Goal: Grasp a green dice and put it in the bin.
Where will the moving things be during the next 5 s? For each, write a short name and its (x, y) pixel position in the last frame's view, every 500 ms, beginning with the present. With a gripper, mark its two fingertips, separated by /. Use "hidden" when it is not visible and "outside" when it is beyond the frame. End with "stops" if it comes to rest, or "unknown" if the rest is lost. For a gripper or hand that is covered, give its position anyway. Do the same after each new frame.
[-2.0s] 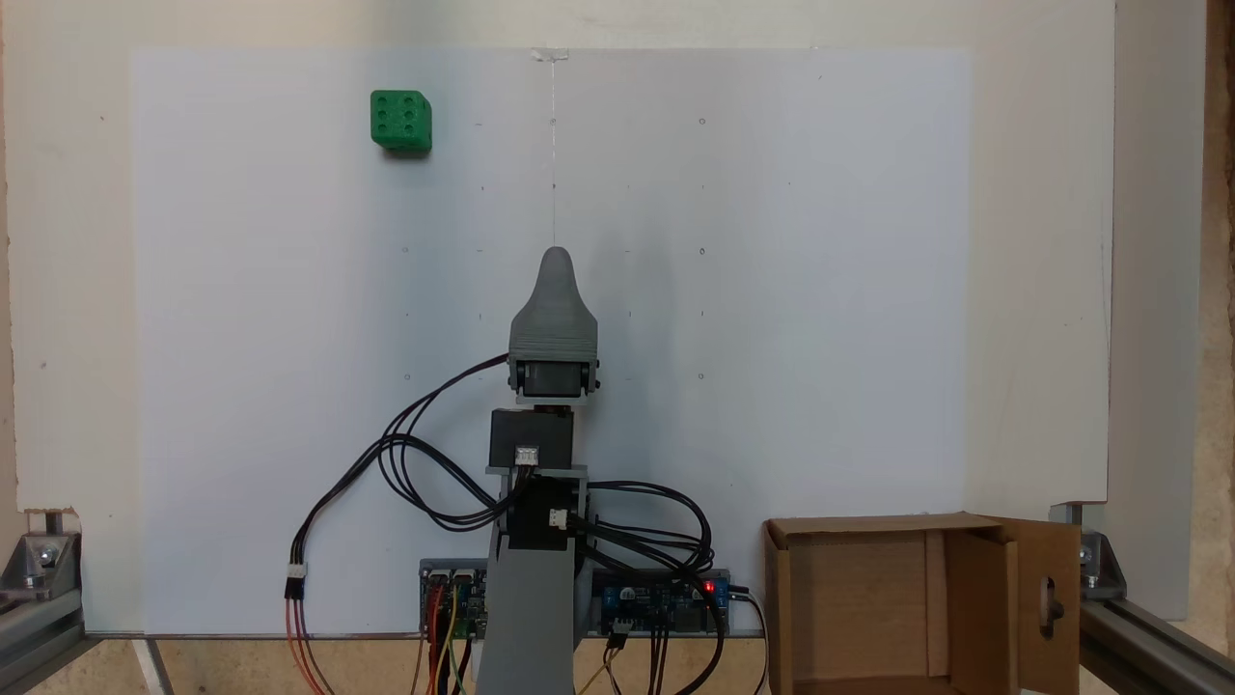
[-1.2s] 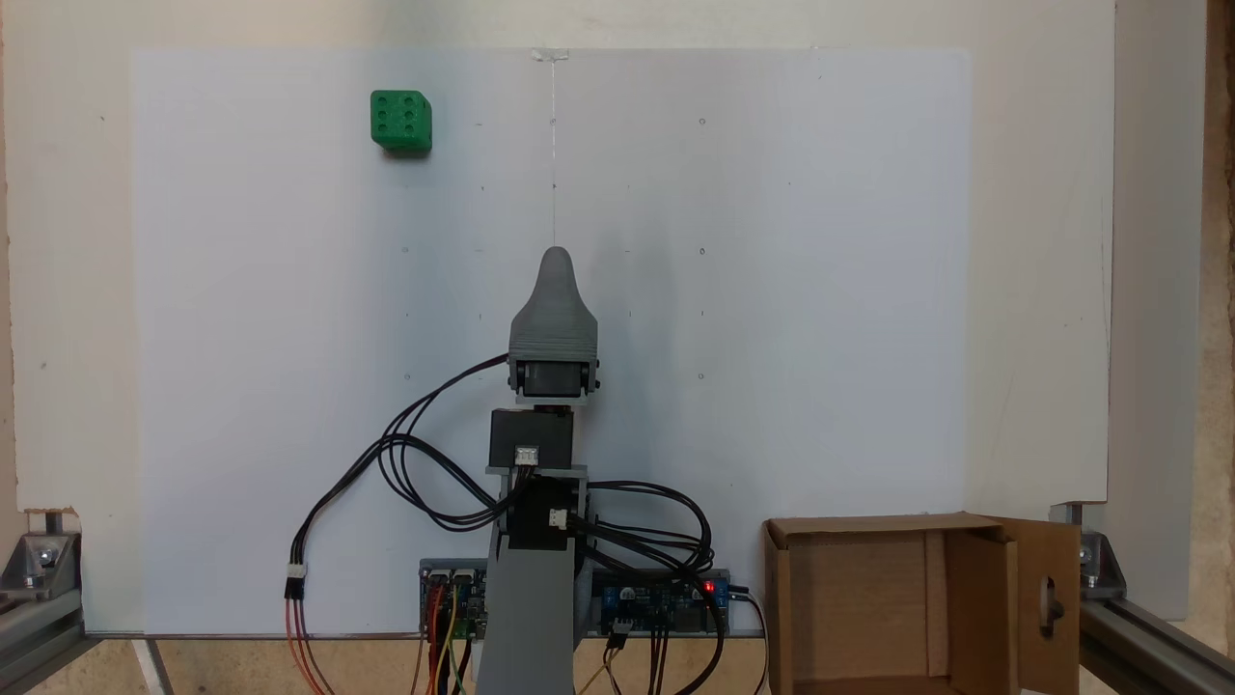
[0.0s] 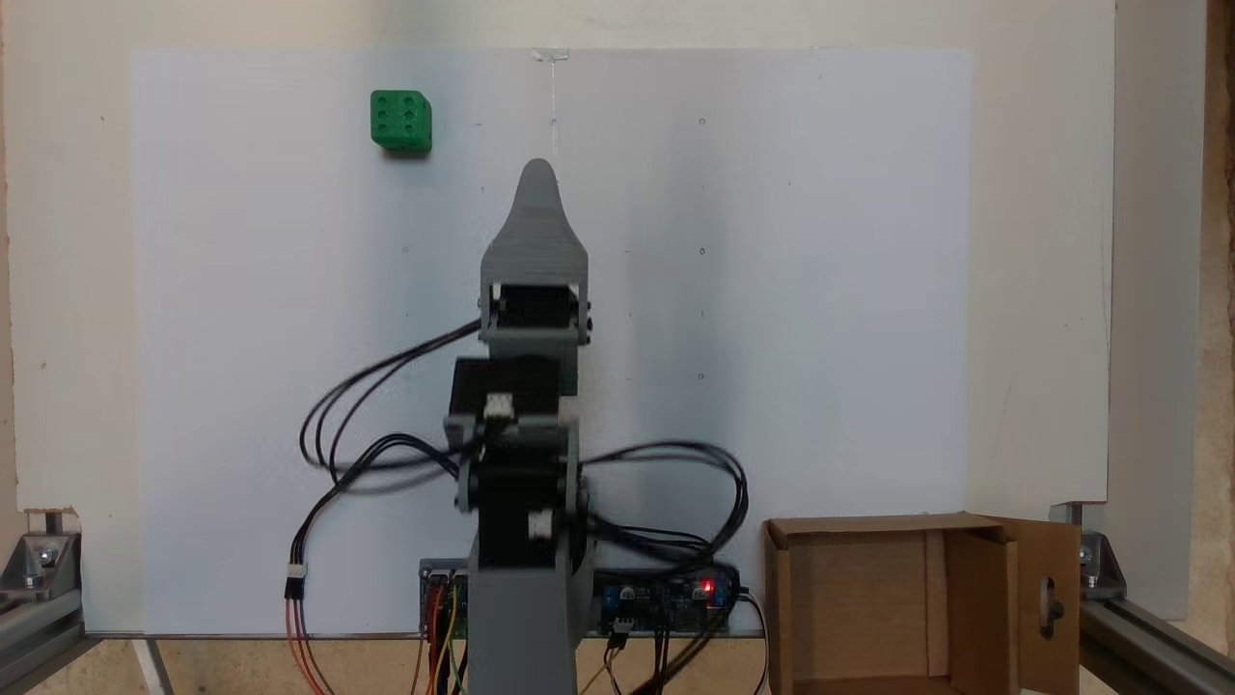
gripper: (535, 150)/(536, 215) (482, 178)/(482, 270) (404, 88)/(405, 185) (354, 41)/(356, 140) (365, 39)/(366, 131) (378, 43)/(369, 132) (384, 45)/(371, 133) (396, 56)/(382, 139) (402, 64)/(388, 144) stops

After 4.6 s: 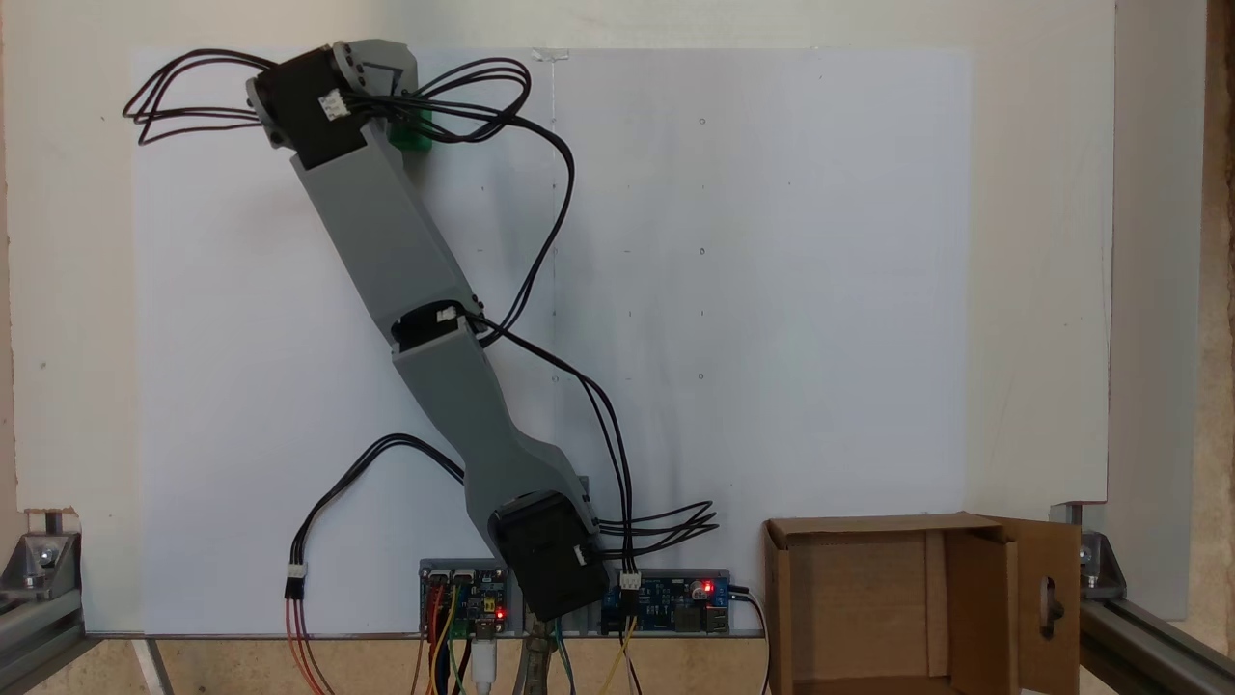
gripper: (403, 59)/(389, 137) (406, 62)/(392, 139) (414, 72)/(399, 147) (423, 80)/(408, 152) (424, 82)/(409, 151) (423, 82)/(408, 148) (422, 87)/(409, 148) (419, 111)/(411, 147) (420, 115)/(412, 151) (385, 75)/(378, 119) (445, 124)/(432, 168)

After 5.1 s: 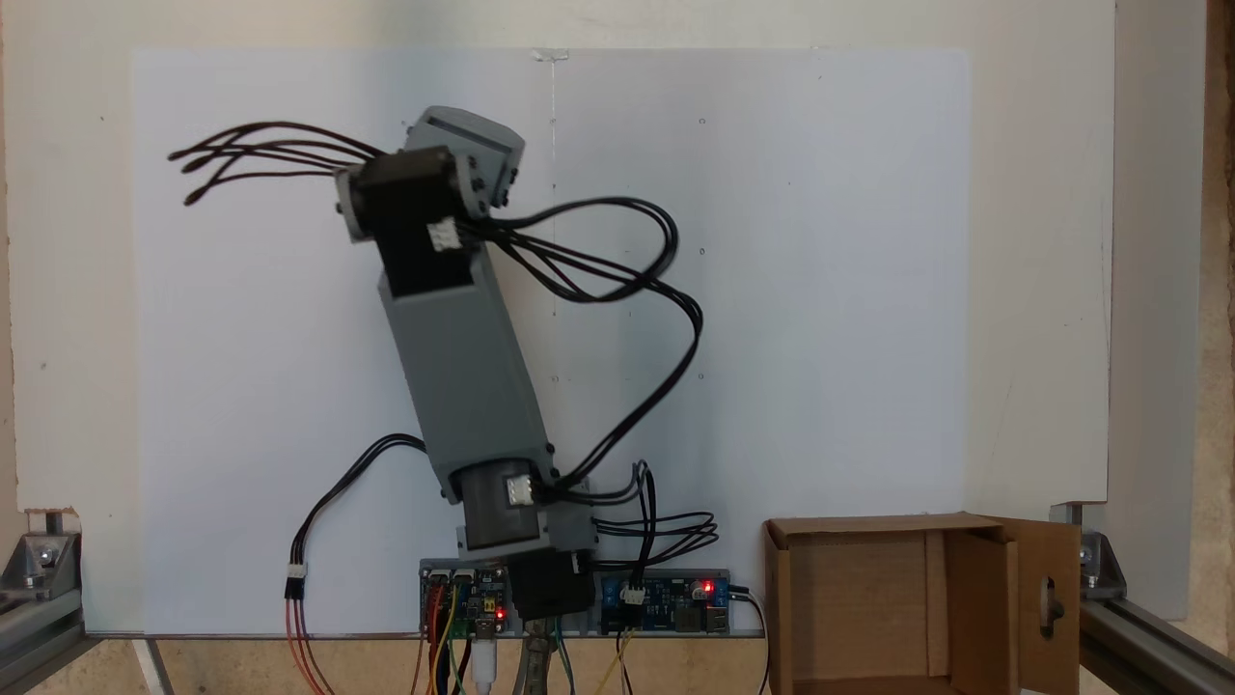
green dice: hidden hidden hidden hidden (873, 616) (901, 592) (904, 569) (884, 565) stops
gripper: (480, 141)/(463, 184) (691, 250)/(660, 285) (854, 444)/(813, 465) (918, 616)/(873, 624) (924, 630)/(883, 636) (924, 607)/(884, 616) (940, 604)/(894, 609) (1035, 551)/(948, 531) (802, 186)/(739, 241) (445, 116)/(459, 193) (502, 154)/(505, 205)

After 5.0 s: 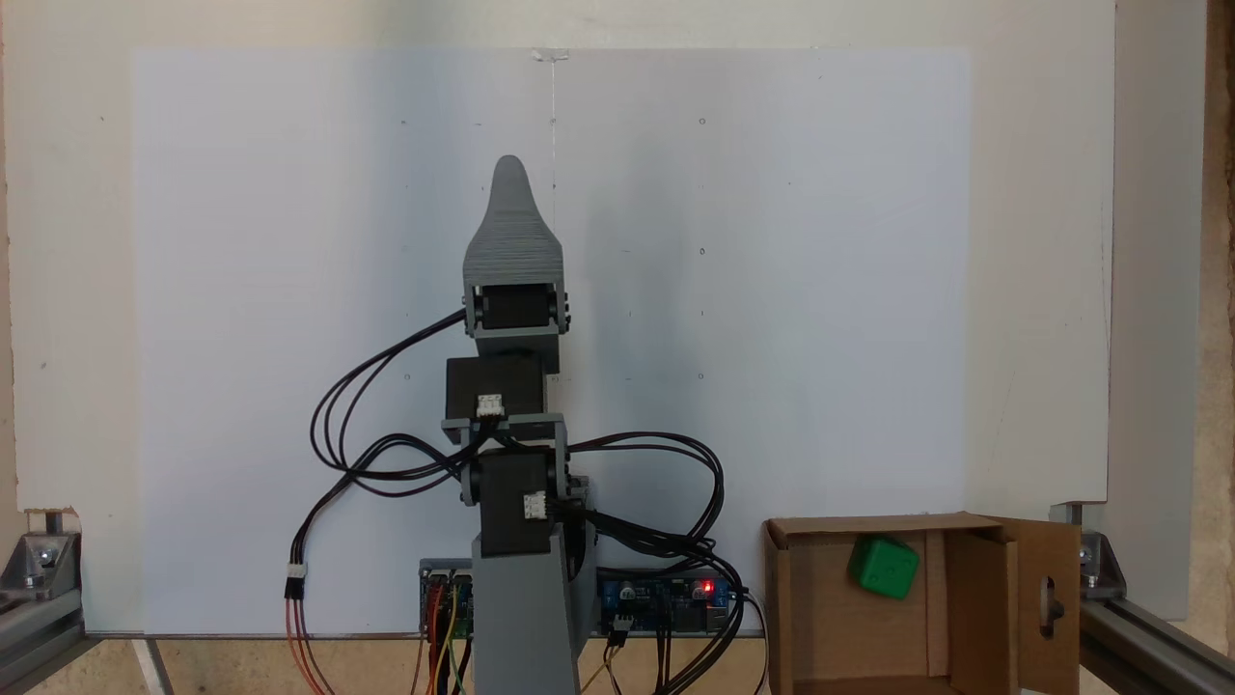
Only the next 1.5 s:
gripper: (502, 154)/(505, 205) (553, 191)/(551, 219) (547, 258)/(546, 257) (543, 282)/(542, 267)

